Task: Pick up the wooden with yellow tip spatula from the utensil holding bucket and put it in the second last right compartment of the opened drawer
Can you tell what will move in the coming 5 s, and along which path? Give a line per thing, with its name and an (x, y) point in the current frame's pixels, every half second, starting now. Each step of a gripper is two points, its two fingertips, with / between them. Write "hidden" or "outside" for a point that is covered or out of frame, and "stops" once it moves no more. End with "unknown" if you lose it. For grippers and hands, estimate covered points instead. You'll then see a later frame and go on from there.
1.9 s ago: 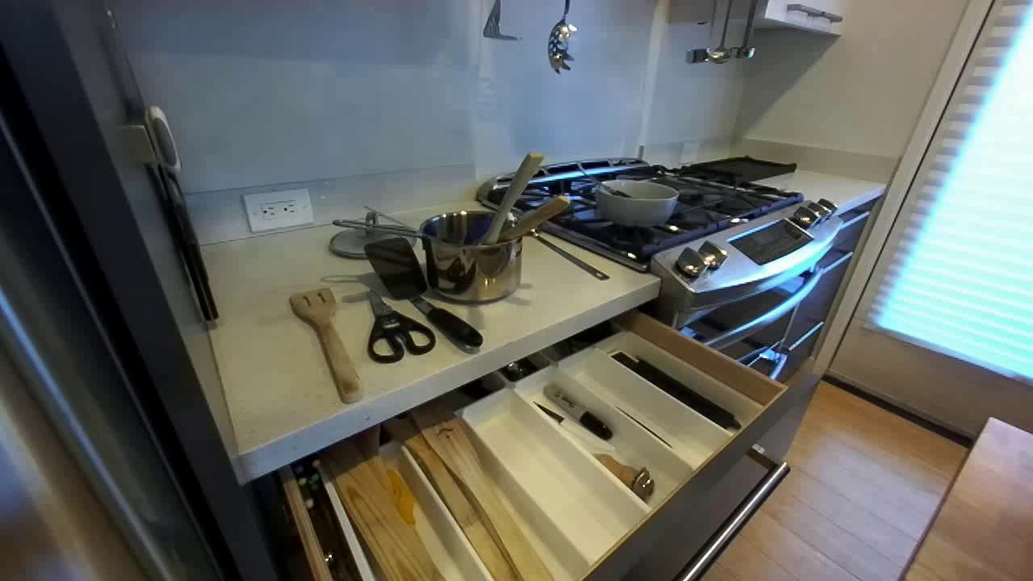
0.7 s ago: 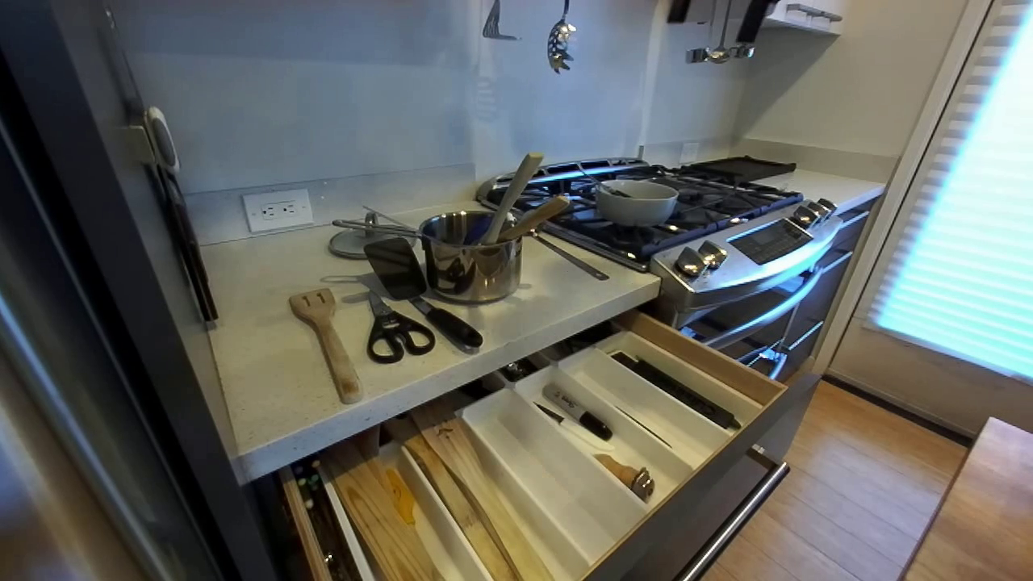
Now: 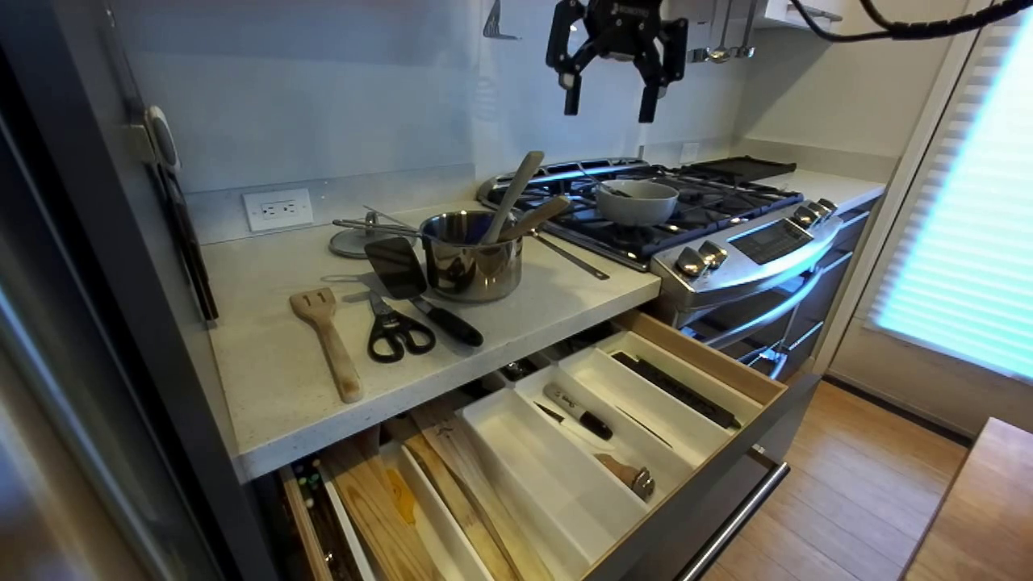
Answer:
wooden spatula with yellow tip: (499, 221) (499, 221) (499, 221) (500, 221) (501, 209) (491, 171) (475, 109) (528, 93) (604, 138) (676, 201) (704, 241)
gripper: (645, 122)/(576, 117) (592, 148)/(523, 138) (555, 175)/(494, 167) (550, 190)/(505, 188) (534, 192)/(516, 192) (520, 150)/(503, 148) (514, 59)/(495, 53) outside (751, 89)/(735, 84) (767, 192)/(750, 192) (745, 195)/(729, 197)

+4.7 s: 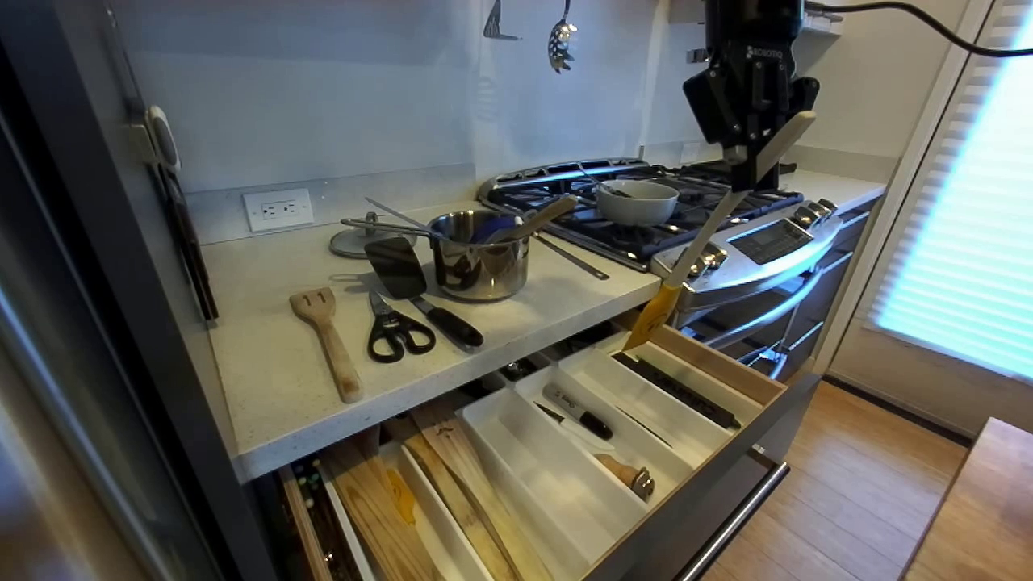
wooden spatula with yellow tip: (710, 231) (698, 250) (686, 269) (683, 275) (682, 285) (680, 295) (663, 304) (650, 311) (657, 329) (663, 389) (662, 428)
gripper: (766, 190)/(748, 191) (734, 216)/(719, 220) (731, 255)/(716, 259) (728, 258)/(713, 262) (732, 270)/(717, 273) (730, 273)/(715, 277) (707, 296)/(693, 301) (682, 313)/(671, 321) (693, 324)/(681, 333) (695, 366)/(681, 375) (709, 401)/(668, 426)

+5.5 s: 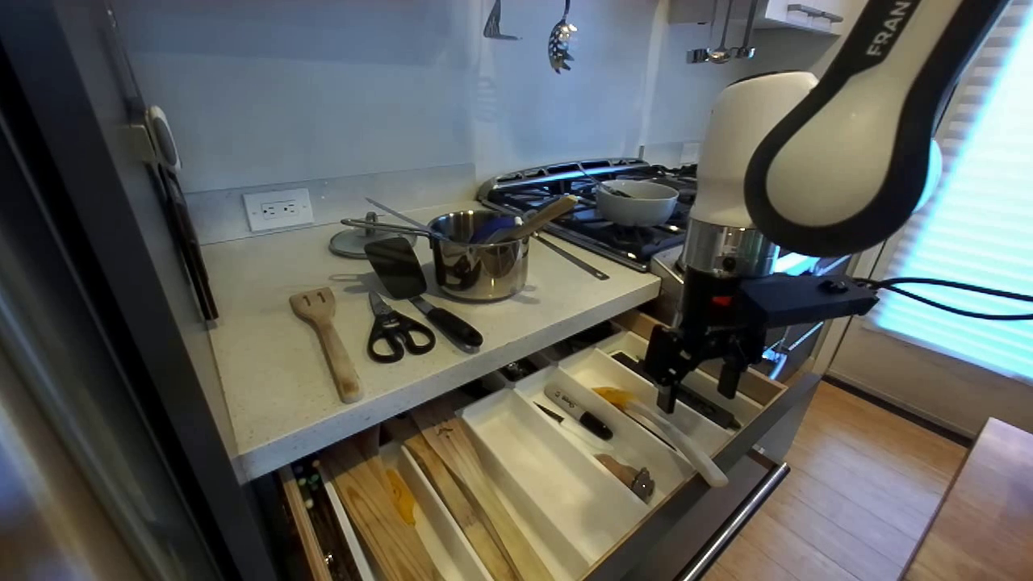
wooden spatula with yellow tip: (660, 431) (660, 431) (660, 431) (660, 431) (662, 424) (663, 410) (659, 393) (649, 390) (642, 371) (628, 369) (633, 392)
gripper: (722, 394)/(668, 410) (704, 404)/(648, 414) (679, 418)/(624, 423) (699, 411)/(649, 414) (671, 440)/(655, 442) (667, 425)/(661, 425) (660, 401)/(654, 402) (650, 405)/(645, 407) (644, 376)/(640, 379) (627, 364)/(623, 366) (661, 375)/(640, 392)

